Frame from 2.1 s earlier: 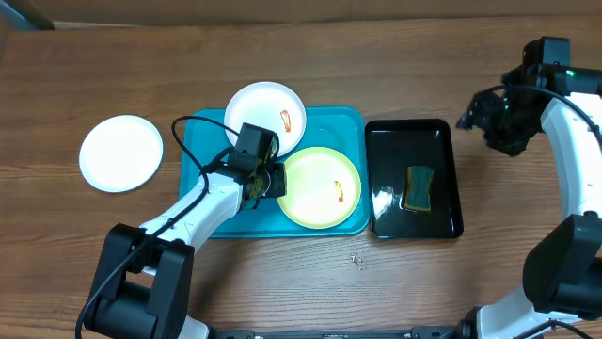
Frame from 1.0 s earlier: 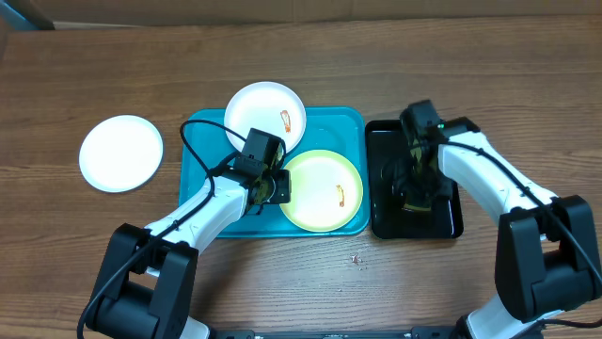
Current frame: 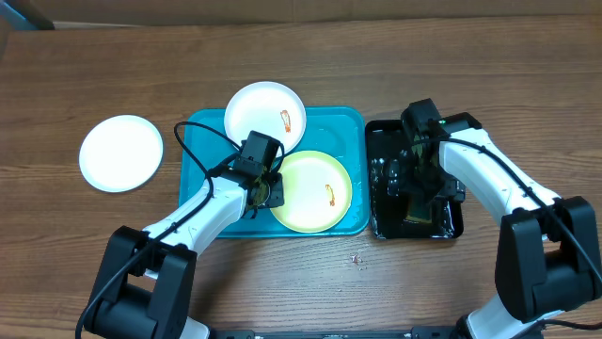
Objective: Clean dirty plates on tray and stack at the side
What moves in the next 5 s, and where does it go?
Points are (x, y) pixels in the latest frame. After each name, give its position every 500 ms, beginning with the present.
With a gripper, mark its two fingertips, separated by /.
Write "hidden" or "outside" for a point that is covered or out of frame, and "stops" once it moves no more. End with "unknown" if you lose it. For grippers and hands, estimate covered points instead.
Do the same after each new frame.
green and yellow sponge: (420, 203) (421, 202) (411, 198) (408, 194) (407, 192) (409, 192) (410, 193) (412, 192) (420, 182) (421, 177) (416, 170)
robot's right gripper: (399, 193)/(444, 196) (410, 190)/(421, 191) (391, 181)/(414, 184) (392, 171)/(418, 174) (402, 185)/(427, 187) (399, 192)/(427, 195) (404, 190)/(417, 191) (410, 194)/(411, 194) (422, 176)/(422, 176) (422, 165)/(422, 165) (414, 165)/(414, 165)

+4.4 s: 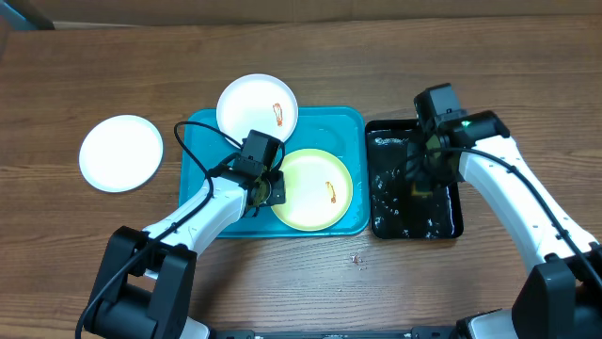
green and yellow sponge: (422, 179) (417, 171) (411, 164) (342, 171) (342, 186) (340, 188) (323, 195) (350, 176) (389, 171) (409, 183) (407, 179)
robot's right gripper: (424, 172)/(424, 172) (412, 163)/(412, 163) (405, 159)/(405, 159) (346, 167)/(346, 166) (342, 179)/(342, 179) (341, 186)/(341, 185) (321, 196)/(321, 196) (331, 158)/(331, 158) (403, 171)/(403, 171) (398, 167)/(430, 171) (468, 130)/(510, 151)

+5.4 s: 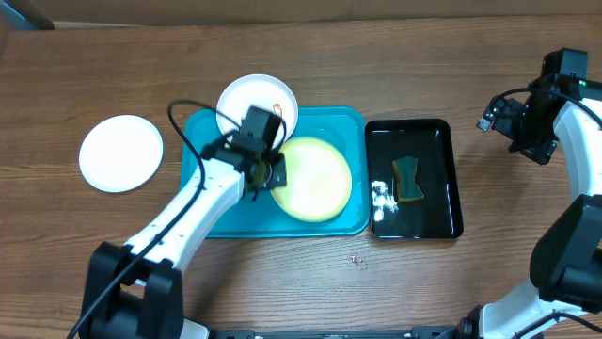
yellow plate: (310, 179) (330, 137) (376, 141) (415, 149) (404, 143) (362, 147) (247, 124) (124, 144) (110, 146) (120, 152) (120, 152)
robot's left gripper: (267, 176)/(267, 176) (280, 126)/(280, 126) (340, 134)/(340, 134) (394, 135)/(394, 135) (383, 131)/(383, 131) (325, 130)/(325, 130) (200, 140)/(200, 140) (90, 177)/(90, 177) (71, 188)/(85, 163) (154, 153)/(173, 132) (211, 136)/(233, 125)

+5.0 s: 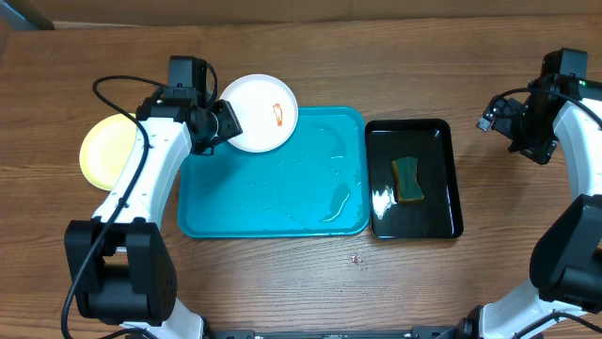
white plate: (257, 113) (257, 113) (257, 113) (257, 113) (262, 124) (278, 160) (276, 163) (277, 162) (279, 159) stops
robot's left gripper: (211, 136)/(233, 125) (220, 142)/(232, 136) (220, 141)/(229, 136) (219, 138)/(225, 135) (225, 143)/(225, 143) (244, 192)/(252, 188) (222, 167)/(239, 162) (227, 176)/(240, 173) (241, 168)/(242, 167) stops
robot's right gripper: (480, 128)/(521, 151) (480, 128)/(521, 151) (480, 128)/(521, 151) (480, 128)/(521, 151) (480, 128)/(521, 151) (480, 128)/(521, 151) (480, 128)/(521, 151) (480, 128)/(521, 151) (469, 129)/(507, 154) (422, 164)/(438, 168) (399, 193)/(399, 193)

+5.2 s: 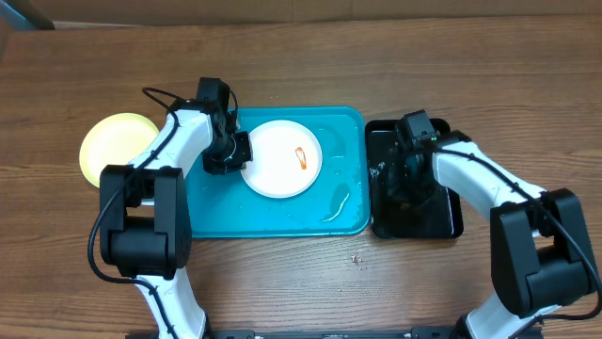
white plate: (281, 159) (281, 159) (281, 159) (281, 159) (281, 159) (281, 159) (281, 159) (290, 159) (297, 164) stops
green and yellow sponge: (408, 188) (409, 186) (410, 187) (410, 188) (411, 189) (412, 188) (412, 181) (421, 177) (421, 180) (392, 175) (334, 162)
robot's left gripper: (243, 167)/(243, 167) (243, 167)/(243, 167) (243, 167)/(243, 167) (242, 168)/(243, 167) (238, 166)/(250, 163) (238, 166)/(250, 162) (241, 158)/(248, 157) (252, 167)/(252, 167) (259, 168)/(259, 168) stops
robot's right gripper: (401, 197)/(401, 197) (408, 152)/(413, 153) (389, 175)/(407, 178) (403, 159)/(439, 165) (405, 185)/(415, 186) (398, 192)/(420, 195) (412, 183)/(413, 183) (423, 179)/(423, 179) (426, 183)/(426, 183) (408, 177)/(408, 177) (337, 152)/(337, 152)

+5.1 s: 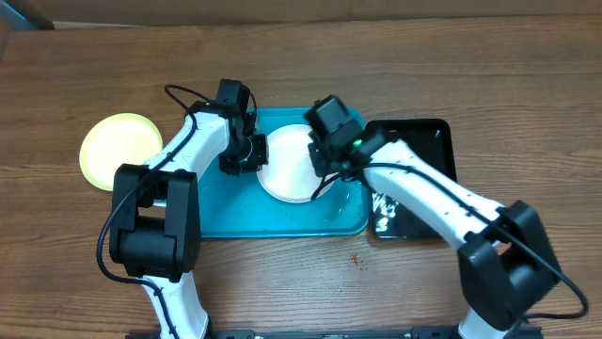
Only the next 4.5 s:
white plate: (297, 164) (297, 164) (297, 164) (297, 164) (297, 164) (297, 164) (297, 164) (299, 168) (321, 161) (350, 151)
green and yellow sponge: (323, 159) (324, 164) (322, 165) (314, 168) (318, 146) (403, 152) (411, 168) stops
robot's left gripper: (259, 168)/(259, 168) (259, 168)/(259, 168) (259, 168)/(259, 168) (259, 168)/(259, 168) (259, 168)/(259, 168) (257, 169)/(260, 168) (251, 169)/(267, 167) (258, 169)/(260, 169) (251, 145)/(251, 145) (291, 121)/(291, 121)
robot's right gripper: (331, 152)/(331, 152) (328, 159)/(339, 155) (332, 158)/(332, 158) (322, 164)/(322, 164) (295, 150)/(295, 150) (402, 152)/(402, 152) (405, 168)/(422, 170) (444, 120)/(484, 137) (456, 114)/(495, 134) (456, 114)/(495, 134)

